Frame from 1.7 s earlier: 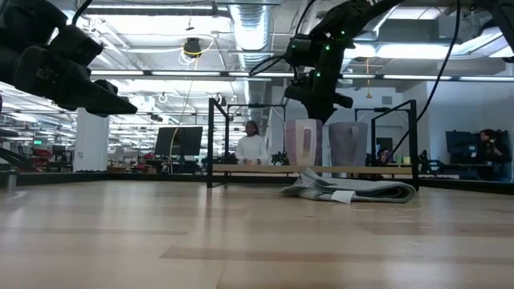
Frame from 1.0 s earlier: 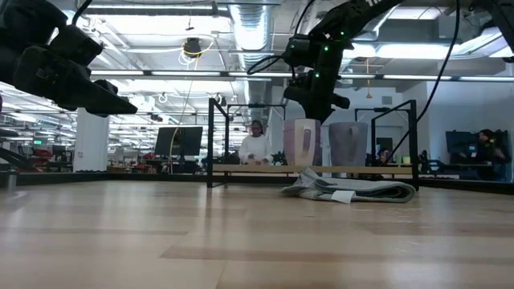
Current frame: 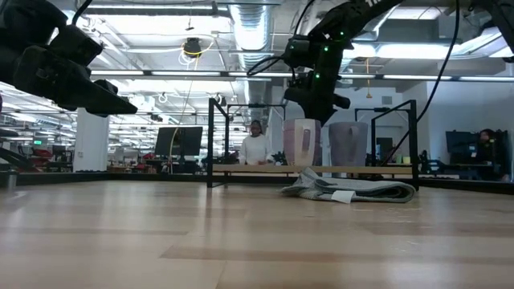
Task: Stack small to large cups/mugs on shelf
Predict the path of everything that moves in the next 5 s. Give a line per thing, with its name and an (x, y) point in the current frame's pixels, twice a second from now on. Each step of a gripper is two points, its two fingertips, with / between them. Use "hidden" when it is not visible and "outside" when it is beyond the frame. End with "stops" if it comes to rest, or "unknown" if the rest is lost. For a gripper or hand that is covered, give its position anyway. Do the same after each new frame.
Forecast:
robot's left gripper: (135, 111)/(123, 107) (135, 111)/(123, 107) (135, 111)/(123, 107) (135, 111)/(123, 107) (135, 111)/(124, 107) (139, 109)/(131, 106) (141, 104)/(135, 102) stops
robot's right gripper: (308, 134)/(313, 134) (306, 134)/(314, 134) (306, 134)/(314, 134) (302, 111)/(309, 111) (296, 55)/(303, 57) (345, 5)/(351, 9) (390, 7)/(394, 15) (408, 49)/(409, 59) outside/(492, 37) outside outside

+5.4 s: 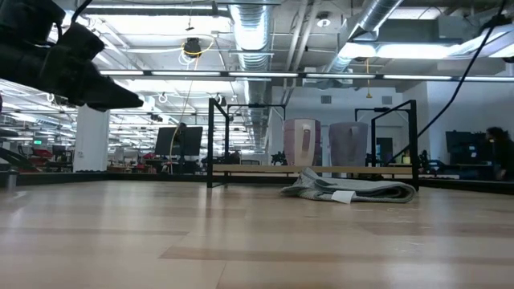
robot's left gripper: (142, 102)/(137, 99) (142, 103)/(137, 99) (139, 110)/(134, 108) stops

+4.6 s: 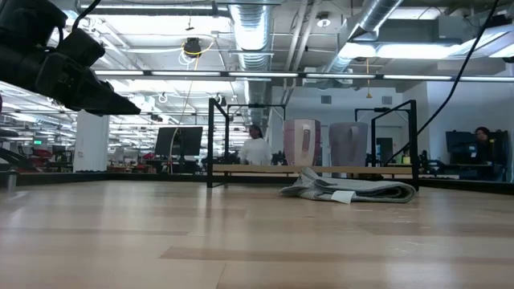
pink ribbed bubble mug: hidden hidden hidden hidden hidden hidden hidden (413, 123) (308, 108) (272, 136) (259, 150)
robot's right gripper: outside outside outside outside outside outside outside (410, 114)/(409, 115) (308, 101)/(307, 102) (271, 122)/(270, 122) (261, 140)/(260, 139)

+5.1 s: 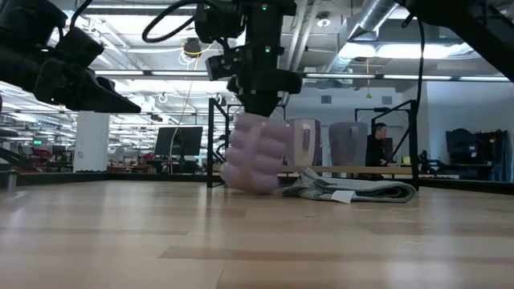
pink ribbed bubble mug: (256, 153) (246, 156) stops
robot's left gripper: (139, 111)/(132, 111) (139, 111)/(132, 111) (139, 111)/(132, 111) (139, 111)/(132, 111) (139, 111)/(132, 111) (139, 111)/(132, 111) (138, 111)/(130, 111) (137, 111)/(127, 110) (134, 113)/(124, 112) (132, 116)/(121, 117) (130, 119)/(120, 119)
robot's right gripper: (256, 139)/(254, 139) (255, 141)/(249, 138) (259, 141)/(257, 138) (262, 140)/(260, 137) (262, 140)/(259, 136) (254, 111)/(258, 108) (261, 104)/(272, 106) (265, 104)/(282, 104) (276, 73)/(287, 72) (294, 85)/(306, 86) (273, 93)/(285, 96)

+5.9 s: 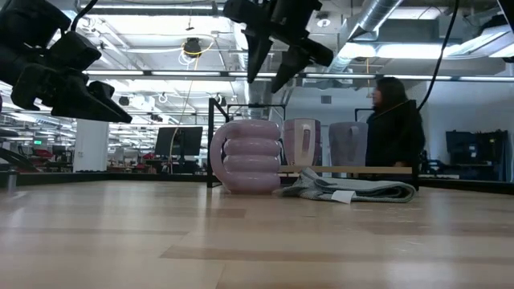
pink ribbed bubble mug: (247, 157) (247, 157) (247, 157) (245, 157) (242, 156) (233, 138) (230, 116) (240, 121) (249, 127) (254, 131) (253, 130)
robot's right gripper: (250, 84)/(274, 93) (249, 84)/(276, 95) (254, 107)/(280, 116) (247, 138)/(274, 144) (254, 142)/(266, 145) (252, 139)/(256, 140) (260, 97)/(263, 98) (267, 92)/(270, 93) (266, 102)/(269, 103) (263, 121)/(265, 122) (261, 121)/(263, 121)

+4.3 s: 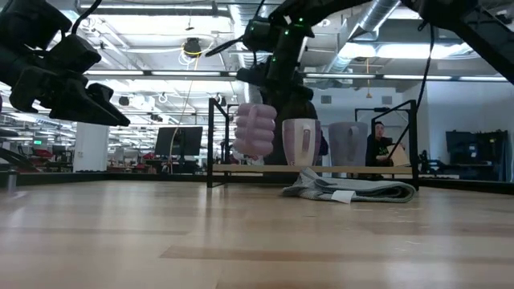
robot's right gripper: (266, 118)/(268, 119) (261, 121)/(264, 121) (261, 121)/(263, 121) (262, 121)/(264, 121) (262, 121)/(265, 122) (264, 127)/(266, 127) (264, 127)/(266, 128) (262, 133)/(265, 134) stops

